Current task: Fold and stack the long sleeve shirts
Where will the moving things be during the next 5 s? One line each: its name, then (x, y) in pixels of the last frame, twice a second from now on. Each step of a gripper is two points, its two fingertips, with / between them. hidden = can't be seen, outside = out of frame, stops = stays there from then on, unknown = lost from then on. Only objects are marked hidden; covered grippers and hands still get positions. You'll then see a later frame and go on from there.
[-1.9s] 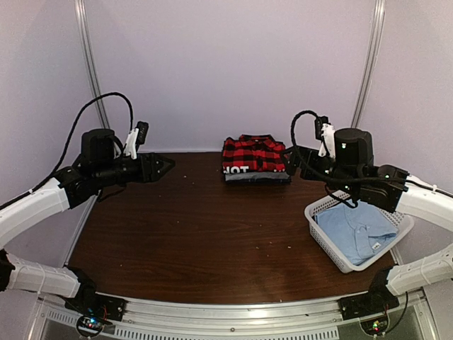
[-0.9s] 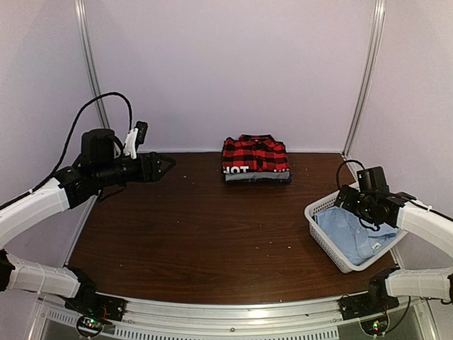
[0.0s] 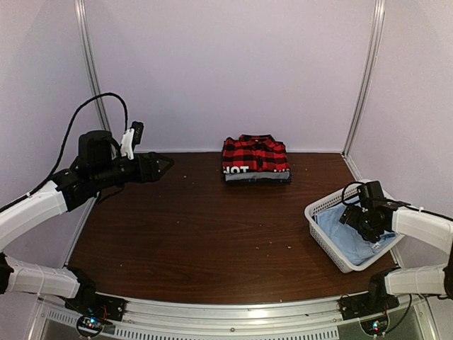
light blue long sleeve shirt: (355, 231) (352, 229) (350, 227) (352, 217) (335, 171) (284, 148) (265, 159) (241, 192) (216, 232) stops
robot's left gripper: (155, 163)/(173, 161) (150, 160)/(170, 158) (150, 160)/(170, 158) (159, 167)/(178, 166) (168, 173)/(184, 174) (167, 171)/(183, 172) (163, 166)/(179, 167) (155, 168)/(174, 167) (162, 180)/(180, 180) (205, 217)/(225, 224) (218, 236)/(235, 242)
robot's right gripper: (345, 217)/(366, 232) (345, 219)/(359, 228) (350, 210)/(350, 210) (352, 174)/(352, 174) (338, 114)/(338, 114) (298, 63)/(298, 63) (283, 39)/(283, 39) (193, 167)/(197, 167) (193, 162)/(213, 161) (236, 181)/(257, 178) (244, 187)/(266, 185)

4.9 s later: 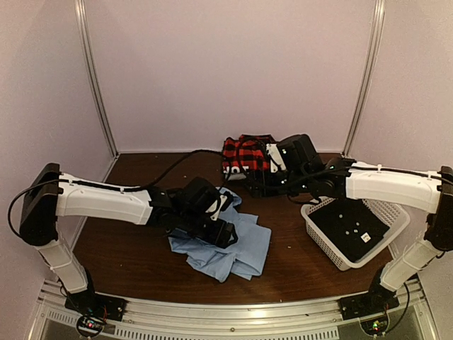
light blue long sleeve shirt: (216, 232) (216, 232) (216, 232) (209, 228) (202, 224) (201, 223) (200, 222) (197, 212) (194, 205) (193, 215) (193, 215)
robot's left gripper: (218, 233)/(236, 240) (222, 241)/(231, 244) (216, 231)/(216, 231) (163, 192)/(163, 192) (153, 201)/(153, 201) (153, 200)/(153, 200) (141, 194)/(142, 193) (105, 182)/(105, 182) (107, 174)/(107, 174) (116, 186)/(129, 180) (139, 225)/(150, 217)
robot's right gripper: (243, 184)/(265, 182) (245, 188)/(266, 186) (244, 189)/(265, 187) (230, 213)/(251, 206) (226, 208)/(248, 204) (215, 202)/(232, 203) (220, 194)/(220, 194) (252, 146)/(252, 146) (243, 151)/(247, 151) (232, 180)/(249, 175) (230, 213)/(247, 206)

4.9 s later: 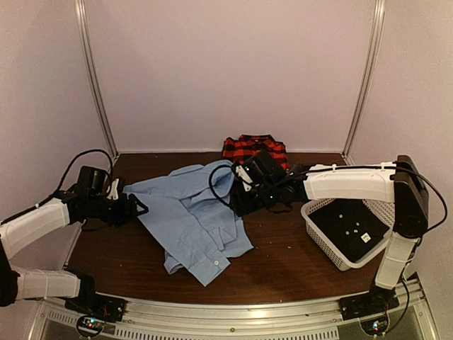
light blue long sleeve shirt: (193, 215) (193, 215) (193, 215) (192, 214) (187, 211) (190, 206) (193, 205) (197, 208) stops
robot's left gripper: (136, 217)/(148, 209) (153, 247)/(164, 238) (168, 248)/(173, 244) (167, 234)/(167, 234) (114, 192)/(114, 192) (76, 178)/(76, 178) (73, 179)/(84, 170) (108, 173)/(122, 166) (168, 193)/(181, 187) (175, 206)/(189, 201) (158, 218)/(173, 215)
robot's right gripper: (231, 206)/(248, 199) (226, 226)/(243, 220) (223, 239)/(237, 236) (225, 242)/(227, 242) (244, 215)/(244, 215) (308, 153)/(308, 153) (288, 153)/(302, 153) (238, 190)/(255, 184) (214, 233)/(232, 224) (212, 247)/(230, 237) (225, 255)/(239, 247)

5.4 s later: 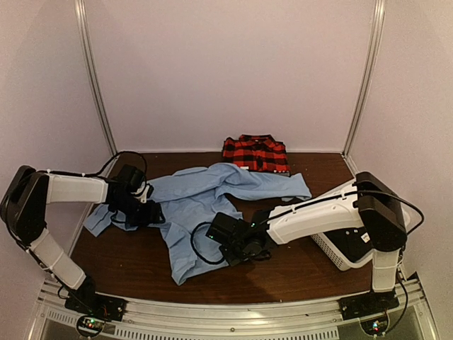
light blue long sleeve shirt: (199, 209) (200, 210) (200, 210) (200, 210) (199, 213) (194, 217) (194, 219) (194, 219) (193, 225) (189, 235) (189, 239)
robot's left gripper: (148, 223)/(164, 221) (139, 229)/(155, 226) (147, 232)/(160, 224) (152, 225)/(158, 221) (120, 217)/(120, 217) (117, 230)/(124, 224) (150, 222)/(162, 218) (182, 256)/(194, 256) (179, 278)/(191, 280) (177, 251)/(191, 252) (176, 185)/(189, 183)
robot's right gripper: (233, 250)/(236, 249) (247, 227)/(247, 227) (250, 223)/(250, 223) (255, 221)/(255, 221) (282, 202)/(282, 202) (285, 206)/(291, 204) (258, 206)/(275, 199) (239, 226)/(251, 220) (242, 250)/(253, 243) (238, 286)/(249, 278) (243, 294)/(254, 287)

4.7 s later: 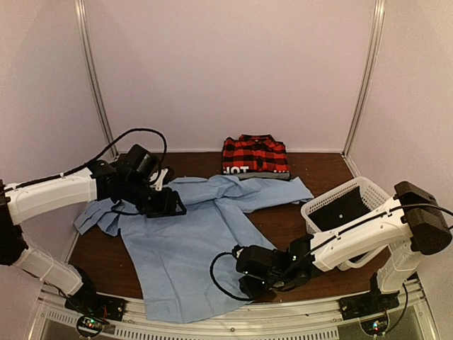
robot's left gripper: (172, 214)/(186, 213) (188, 184)/(199, 182) (195, 186)/(205, 183) (177, 177)/(186, 171) (174, 168)/(183, 162) (175, 153)/(184, 147) (178, 152)/(187, 146) (187, 171)/(196, 165) (193, 197)/(204, 192) (185, 222)/(195, 216) (184, 219)/(194, 213)
robot's right gripper: (241, 291)/(253, 284) (243, 294)/(255, 287) (235, 289)/(248, 282) (233, 276)/(246, 271) (232, 279)/(245, 274) (241, 207)/(260, 206) (258, 186)/(285, 189) (255, 191)/(281, 194) (252, 198)/(278, 200) (254, 191)/(279, 196) (285, 173)/(309, 178)

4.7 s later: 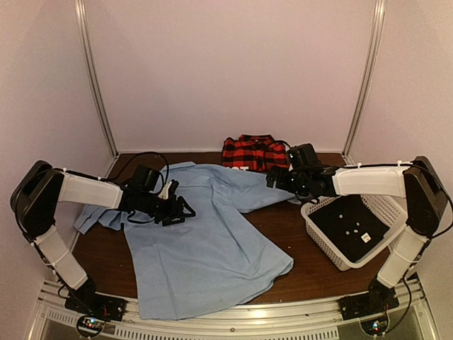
robot's left gripper: (184, 220)/(195, 214) (184, 219)/(195, 213) (184, 218)/(194, 213) (184, 217)/(194, 212) (183, 210)/(193, 204) (181, 213)/(191, 207) (199, 194)/(209, 191) (225, 193)/(237, 194) (233, 188)/(234, 188) (233, 125)/(233, 125) (229, 109)/(230, 109)
robot's right gripper: (268, 177)/(292, 184) (283, 172)/(306, 173) (286, 191)/(297, 189) (273, 179)/(273, 179) (208, 195)/(209, 196) (201, 192)/(216, 192) (241, 197)/(256, 198) (256, 198)/(272, 199) (262, 210)/(278, 210) (267, 235)/(283, 233) (268, 252)/(282, 249)

